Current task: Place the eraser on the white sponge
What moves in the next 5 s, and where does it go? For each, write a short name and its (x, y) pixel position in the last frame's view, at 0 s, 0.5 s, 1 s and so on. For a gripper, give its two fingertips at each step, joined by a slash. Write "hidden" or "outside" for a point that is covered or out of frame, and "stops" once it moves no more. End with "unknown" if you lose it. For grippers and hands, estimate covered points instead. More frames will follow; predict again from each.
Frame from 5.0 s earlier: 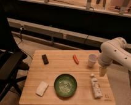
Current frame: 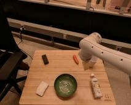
robot's right gripper: (85, 69)/(79, 56) (81, 68)/(74, 55) (77, 67)/(69, 55) (72, 66)/(64, 55) (68, 66)/(60, 54) (66, 65)/(57, 54) (64, 64)/(55, 53) (62, 63)/(54, 53) (60, 63)/(52, 52) (58, 62)/(50, 52) (55, 62)/(47, 52)

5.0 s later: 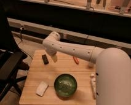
robot's right gripper: (55, 62)/(47, 52) (54, 62)/(45, 52) (51, 61)/(42, 53) (51, 61)/(41, 53) (49, 62)/(40, 55) (48, 63)/(38, 56) (48, 64)/(38, 57) (47, 63)/(38, 57) (48, 62)/(39, 56) (52, 61)/(43, 55) (52, 61)/(42, 56)

